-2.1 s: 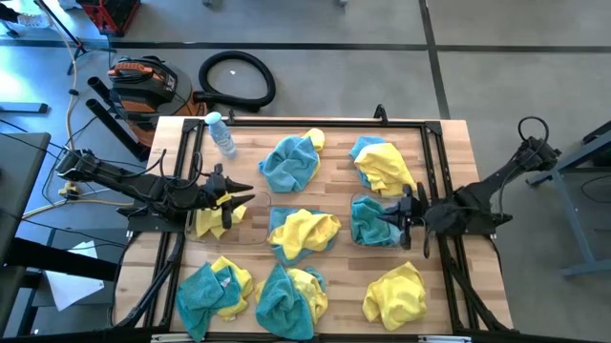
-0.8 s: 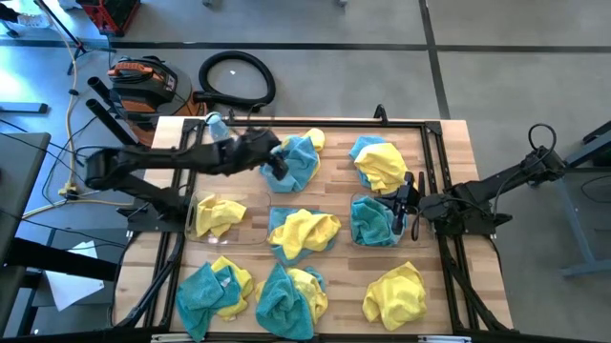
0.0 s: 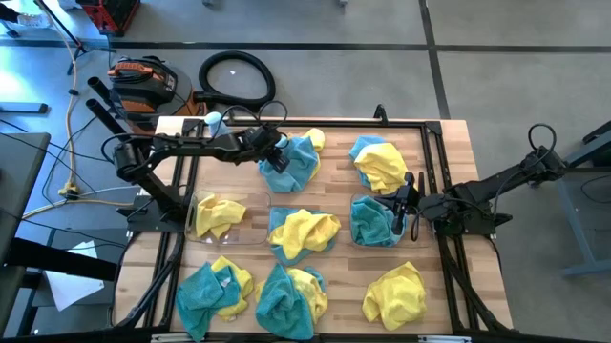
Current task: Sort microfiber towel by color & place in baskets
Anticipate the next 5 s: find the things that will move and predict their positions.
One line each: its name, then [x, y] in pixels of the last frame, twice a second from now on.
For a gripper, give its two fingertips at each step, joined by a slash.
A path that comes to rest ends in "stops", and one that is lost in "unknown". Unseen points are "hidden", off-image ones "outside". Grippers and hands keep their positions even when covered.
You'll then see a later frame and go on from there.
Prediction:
light blue towel: [289, 164] [296, 160] [312, 172] [322, 175] [341, 172] [373, 182] [400, 200] [400, 208] [399, 215] [399, 220] [401, 221]
robot's left gripper: [275, 149]/[280, 152] [291, 139]/[291, 139] [322, 153]/[322, 153] [344, 150]/[344, 150] [339, 152]/[341, 158] [320, 159]/[322, 167] [297, 166]/[300, 173] [276, 171]/[278, 176] [275, 170]/[277, 176] [275, 170]/[277, 176] [274, 175]/[276, 181]
robot's right gripper: [374, 198]/[374, 198] [371, 192]/[371, 192] [357, 176]/[362, 162] [329, 172]/[335, 158] [338, 163]/[339, 162] [381, 167]/[381, 167] [405, 197]/[405, 197] [402, 226]/[402, 226] [404, 231]/[404, 231] [409, 228]/[413, 222] [402, 219]/[405, 214]

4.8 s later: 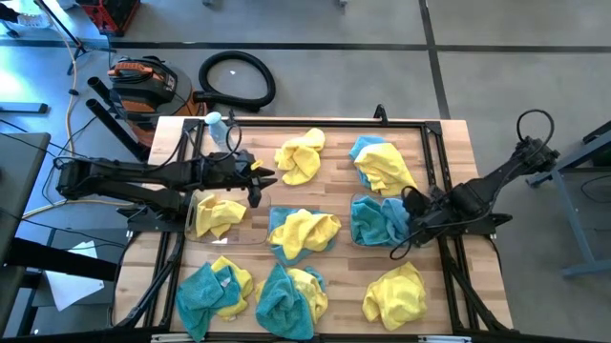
robot's right gripper: [405, 222]/[410, 215] [403, 226]/[403, 225] [400, 217]/[401, 217] [402, 217]/[402, 217] [399, 233]/[402, 228] [393, 202]/[398, 195] [397, 174]/[404, 170] [390, 166]/[396, 163] [390, 161]/[391, 161] [384, 157]/[386, 154] [377, 162]/[386, 155]

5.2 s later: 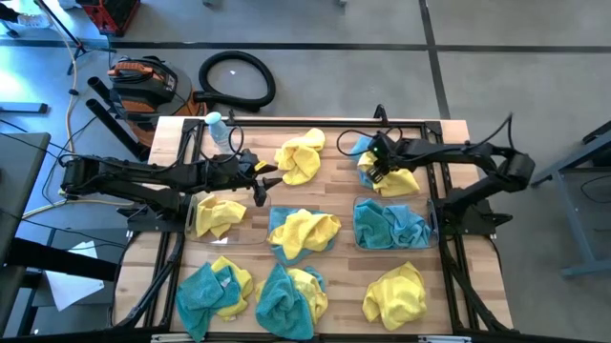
yellow towel: [388, 172] [387, 167] [359, 166] [334, 166] [330, 170] [330, 170] [314, 162] [284, 157] [240, 178] [230, 201] [241, 209]
robot's left gripper: [278, 169]/[282, 179] [278, 169]/[282, 179] [282, 160]/[286, 170] [297, 159]/[301, 170] [329, 158]/[333, 171] [333, 159]/[333, 160] [321, 140]/[321, 140] [276, 132]/[276, 132] [231, 156]/[231, 156] [222, 179]/[222, 179] [242, 191]/[242, 192]
robot's right gripper: [379, 164]/[384, 160] [383, 149]/[384, 149] [363, 148]/[363, 148] [337, 156]/[337, 156] [331, 161]/[331, 161] [330, 165]/[332, 161] [348, 159]/[353, 152] [361, 162]/[366, 157] [365, 167]/[370, 162] [365, 167]/[370, 162] [360, 165]/[365, 160]

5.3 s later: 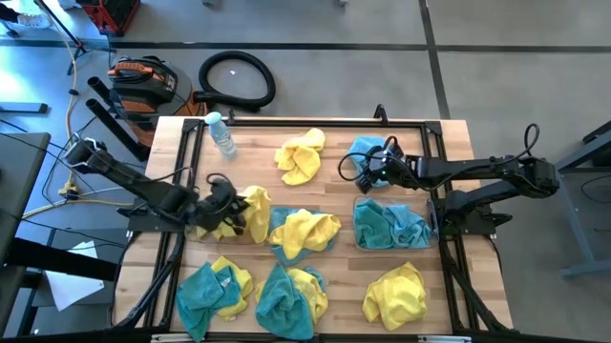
robot's left gripper: [254, 200]/[254, 200] [259, 210]/[260, 210] [258, 212]/[261, 215] [250, 210]/[253, 215] [243, 208]/[247, 213] [232, 210]/[235, 215] [240, 200]/[243, 206] [250, 189]/[252, 196] [255, 187]/[257, 193] stops
robot's right gripper: [360, 165]/[365, 160] [359, 165]/[364, 160] [360, 165]/[365, 160] [360, 165]/[365, 160] [360, 165]/[365, 161] [361, 164]/[366, 159] [358, 153]/[363, 149] [362, 150]/[372, 145] [365, 159]/[368, 158] [373, 148]/[373, 148] [380, 155]/[381, 155]

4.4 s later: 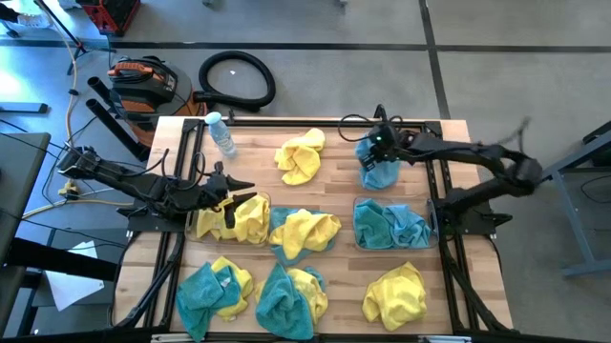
light blue towel: [378, 163] [382, 159] [385, 171] [391, 184] [384, 200] [380, 216] [381, 221] stops
robot's right gripper: [371, 150]/[371, 150] [380, 153]/[380, 152] [385, 163]/[385, 163] [393, 180]/[393, 180] [385, 197]/[385, 197] [378, 214]/[378, 214] [375, 225]/[375, 225] [370, 227]/[373, 225] [373, 228]/[378, 222] [387, 197]/[392, 191] [376, 178]/[380, 172]

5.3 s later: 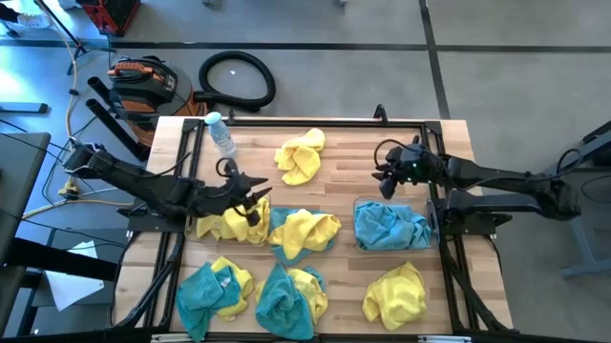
yellow towel: [301, 157] [301, 157] [301, 157] [301, 159] [298, 159] [288, 174] [254, 199] [242, 216] [238, 222] [231, 220] [231, 217]
robot's left gripper: [269, 179]/[272, 186] [295, 153]/[299, 158] [305, 144]/[310, 148] [304, 152]/[307, 155] [304, 149]/[304, 149] [280, 151]/[280, 151] [237, 177]/[237, 177] [215, 210]/[215, 210] [202, 213]/[202, 213] [191, 216]/[191, 216] [207, 194]/[207, 194]

